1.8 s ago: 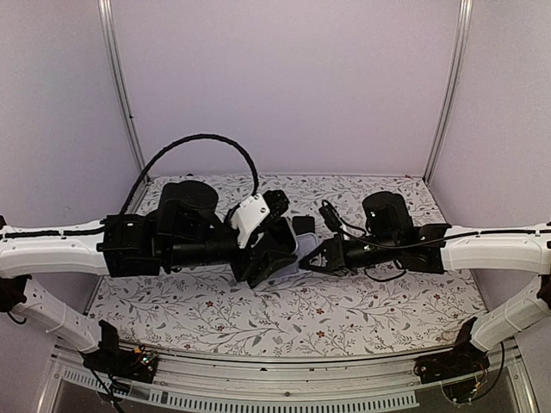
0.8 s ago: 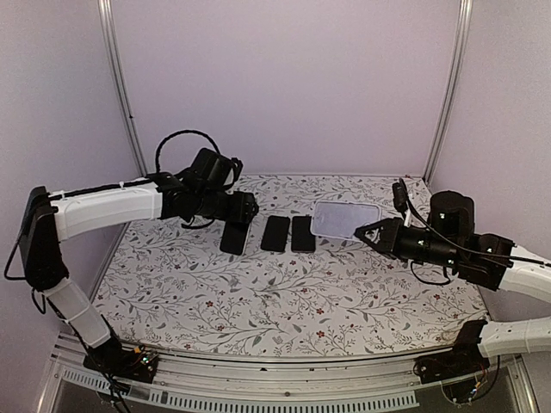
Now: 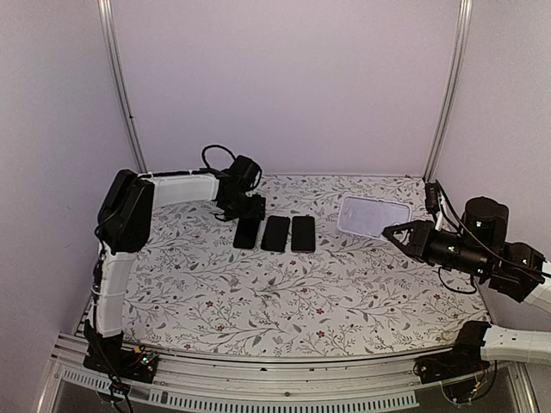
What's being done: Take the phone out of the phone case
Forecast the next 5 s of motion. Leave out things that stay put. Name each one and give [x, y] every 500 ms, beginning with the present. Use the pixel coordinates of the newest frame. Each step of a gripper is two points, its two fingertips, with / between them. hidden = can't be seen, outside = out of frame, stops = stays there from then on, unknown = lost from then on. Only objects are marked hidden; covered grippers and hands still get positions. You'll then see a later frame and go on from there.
lavender phone case: [374, 218] [376, 221] [375, 224] [373, 226] [370, 227] [352, 227] [333, 239] [315, 255] [298, 269] [296, 271] [294, 271]
robot's left gripper: [240, 215]/[262, 215] [241, 215]/[262, 215] [240, 220]/[261, 219] [240, 220]/[262, 219] [238, 219]/[265, 217] [229, 193]/[257, 190] [237, 192]/[261, 203] [263, 221]/[278, 246] [271, 239]/[283, 263] [276, 252]/[284, 269] [280, 260]/[283, 265]
robot's right gripper: [385, 230]/[388, 232] [388, 234]/[390, 235] [386, 236]/[389, 237] [385, 237]/[388, 238] [382, 238]/[385, 240] [369, 232]/[372, 233] [338, 250]/[341, 249] [328, 265]/[331, 264] [317, 272]/[320, 271] [316, 277]/[319, 275] [313, 275]/[316, 274]

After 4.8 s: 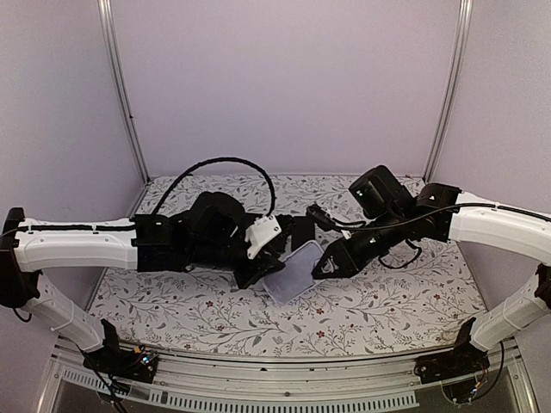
lavender phone case: [294, 272] [293, 266] [289, 249] [285, 233] [285, 233] [285, 233] [285, 235] [287, 238] [294, 241] [328, 255] [364, 247]
robot's left gripper: [279, 258]/[283, 267] [280, 261]/[281, 261] [272, 240]/[273, 240] [269, 238]/[269, 238] [269, 239]/[269, 239] [268, 239]/[269, 239] [269, 239]/[270, 239] [271, 243]/[271, 243] [270, 240]/[282, 239] [249, 231]/[273, 228] [228, 226]/[251, 223]
robot's right gripper: [314, 276]/[317, 274] [308, 267]/[321, 261] [305, 245]/[326, 244] [307, 231]/[331, 234] [307, 234]/[326, 234] [303, 236]/[321, 236] [300, 242]/[313, 242] [301, 244]/[307, 244] [308, 244]/[309, 244] [342, 240]/[344, 240] [376, 225]/[377, 225]

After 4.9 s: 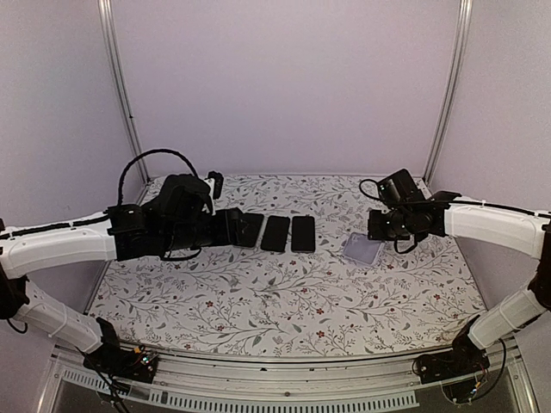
lavender phone case: [362, 249] [373, 237] [373, 247] [374, 250] [373, 248] [371, 242] [371, 237] stops
robot's left gripper: [230, 227]/[252, 224] [225, 231]/[247, 228] [224, 231]/[246, 228] [224, 232]/[245, 230] [224, 232]/[245, 229] [223, 234]/[243, 231] [220, 231]/[241, 228] [209, 224]/[233, 221] [185, 213]/[218, 210] [153, 197]/[185, 191] [124, 213]/[155, 210]
robot's right gripper: [374, 229]/[375, 229] [382, 219]/[383, 219] [380, 241]/[388, 244] [370, 256]/[388, 258] [372, 279]/[385, 280] [361, 266]/[370, 267] [364, 257]/[373, 259] [361, 244]/[379, 247] [375, 213]/[405, 218] [421, 203]/[451, 211] [429, 219]/[458, 226]

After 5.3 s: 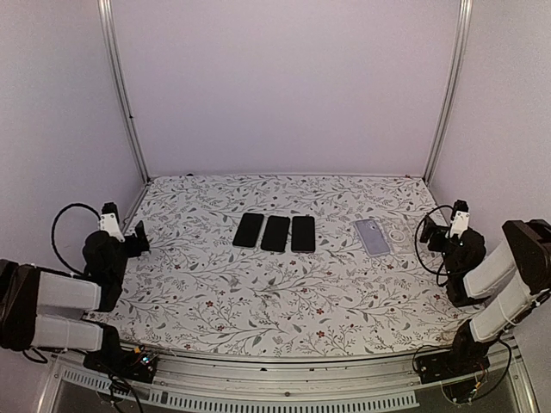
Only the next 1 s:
robot's left gripper: [111, 227]/[142, 223] [120, 215]/[151, 213] [121, 212]/[152, 210]
robot's right gripper: [427, 216]/[456, 221] [422, 207]/[451, 210] [421, 208]/[450, 211]

